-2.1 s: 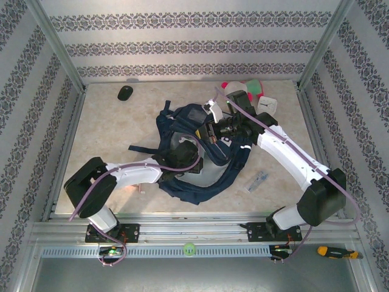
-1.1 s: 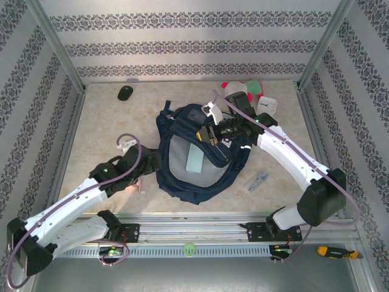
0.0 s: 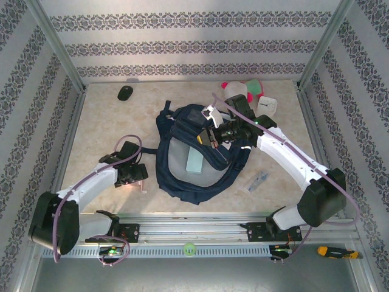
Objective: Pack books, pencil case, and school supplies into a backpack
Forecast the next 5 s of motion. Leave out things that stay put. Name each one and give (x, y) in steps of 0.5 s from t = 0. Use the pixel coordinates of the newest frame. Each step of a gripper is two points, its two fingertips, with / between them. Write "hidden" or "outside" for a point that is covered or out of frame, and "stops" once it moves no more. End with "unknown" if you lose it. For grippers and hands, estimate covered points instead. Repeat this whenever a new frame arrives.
navy blue backpack: (202, 152) (202, 152) (202, 152) (203, 151) (209, 150) (210, 150) (211, 150) (213, 149) stops
pink crank pencil sharpener: (134, 180) (138, 173) (157, 163) (177, 156) (184, 154) (194, 155) (193, 159) (196, 159) (201, 158) hidden hidden
robot's left gripper: (127, 179)/(145, 174) (132, 173)/(147, 168) (158, 161)/(171, 158) (173, 154)/(187, 153) (184, 153)/(198, 154) (187, 154)/(202, 155) (183, 160)/(194, 160) (186, 167)/(191, 166) (203, 155)/(208, 154) (177, 153)/(187, 151) (160, 150)/(174, 148)
robot's right gripper: (198, 138)/(198, 138) (198, 139)/(198, 139) (198, 133)/(198, 133) (199, 131)/(199, 131) (201, 131)/(201, 131) (202, 130)/(202, 130) (201, 130)/(201, 130) (202, 131)/(202, 131) (204, 130)/(204, 130) (202, 131)/(208, 128) (227, 145)/(237, 148)

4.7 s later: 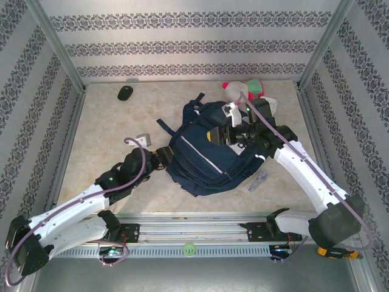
navy blue backpack: (215, 148) (215, 148) (214, 149) (192, 145) (190, 145) (191, 145) (196, 148) (199, 150) stops
robot's left gripper: (160, 153)/(171, 150) (163, 150)/(177, 148) (172, 165)/(176, 164) (169, 177)/(177, 175) (145, 168)/(156, 164) (134, 167)/(144, 160) (138, 160)/(150, 157) (154, 149)/(164, 160) (162, 147)/(167, 161) (161, 146)/(167, 161) (158, 148)/(164, 162)
robot's right gripper: (209, 134)/(216, 132) (235, 155)/(245, 160) (229, 158)/(237, 162) (209, 137)/(219, 137) (197, 151)/(206, 143) (180, 187)/(181, 176) (197, 184)/(197, 184) (215, 186)/(215, 186) (215, 189)/(213, 184) (204, 183)/(203, 168) (198, 171)/(198, 169)

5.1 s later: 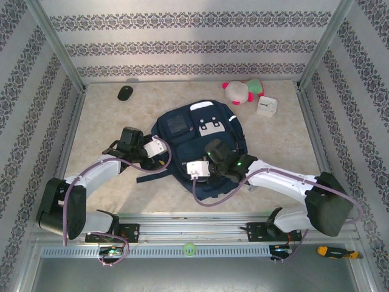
robot's left gripper: (158, 147)/(165, 162) (164, 140)/(169, 155) (170, 141)/(173, 149) (173, 147)/(175, 154) (174, 150)/(174, 150) (180, 159)/(180, 159) (163, 147)/(172, 159) (174, 146)/(178, 153) (178, 151)/(178, 151) (175, 157)/(175, 157) (172, 164)/(172, 164)
robot's right gripper: (199, 167)/(199, 167) (202, 154)/(202, 154) (202, 150)/(202, 150) (201, 147)/(201, 147) (201, 142)/(201, 142) (198, 144)/(198, 144) (205, 144)/(205, 144) (205, 142)/(205, 142) (206, 138)/(206, 138) (199, 146)/(199, 146) (203, 160)/(211, 149)

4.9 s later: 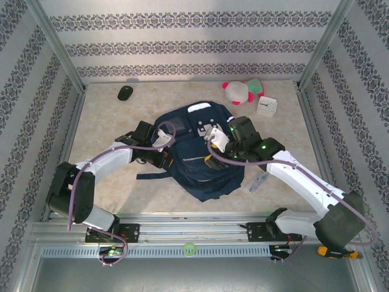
navy blue backpack: (200, 149) (190, 148) (179, 147) (174, 146) (174, 146) (176, 146) (178, 148) stops
robot's left gripper: (173, 162)/(173, 162) (174, 168)/(174, 169) (182, 177)/(182, 177) (189, 174)/(195, 182) (175, 155)/(180, 175) (183, 161)/(183, 161) (187, 163)/(187, 163) (187, 148)/(192, 166) (193, 148)/(195, 168) (196, 152)/(197, 153) (197, 150)/(197, 150)
robot's right gripper: (206, 158)/(212, 146) (200, 173)/(207, 172) (203, 160)/(208, 161) (205, 145)/(212, 148) (206, 150)/(214, 149) (210, 169)/(218, 168) (200, 180)/(207, 177) (210, 165)/(218, 164) (210, 166)/(218, 165) (212, 169)/(219, 168) (204, 170)/(212, 169)

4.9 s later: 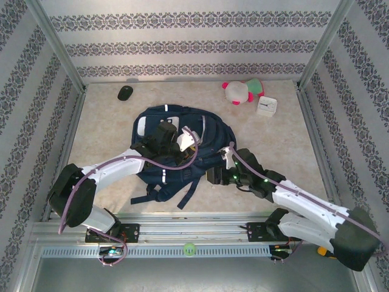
navy blue backpack: (181, 149) (182, 149) (182, 149) (180, 149) (179, 150) (179, 150) (179, 151) (176, 149) (174, 147) stops
robot's left gripper: (197, 150)/(197, 150) (198, 149)/(198, 149) (198, 147)/(198, 147) (194, 147)/(194, 148) (192, 152)/(192, 152) (188, 157)/(189, 161) (155, 151)/(167, 152) (138, 175)/(149, 169) (136, 150)/(148, 144) (137, 132)/(154, 129) (166, 150)/(175, 168)
robot's right gripper: (206, 173)/(214, 171) (198, 162)/(206, 160) (202, 155)/(202, 155) (212, 152)/(212, 152) (223, 150)/(223, 150) (225, 150)/(225, 150) (227, 150)/(235, 151) (214, 162)/(220, 162) (185, 179)/(192, 178) (174, 177)/(180, 174) (207, 153)/(213, 152)

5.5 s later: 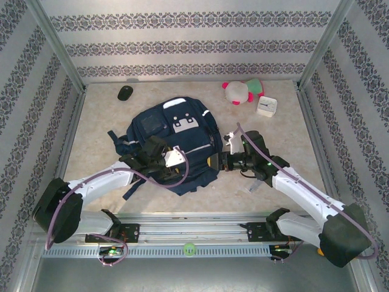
robot's left gripper: (174, 154)/(179, 169) (176, 153)/(176, 154) (177, 152)/(177, 152) (177, 152)/(178, 152) (177, 151)/(177, 151) (177, 151)/(178, 152) (177, 151)/(177, 151) (177, 152)/(177, 152) (183, 153)/(189, 168) (189, 165)/(189, 166) (175, 170)/(175, 170)
robot's right gripper: (208, 160)/(214, 159) (203, 168)/(209, 166) (189, 174)/(196, 171) (188, 165)/(189, 164) (195, 161)/(197, 160) (186, 168)/(193, 164) (188, 163)/(188, 163) (197, 160)/(197, 160) (197, 164)/(197, 164) (198, 165)/(198, 165) (211, 162)/(211, 162)

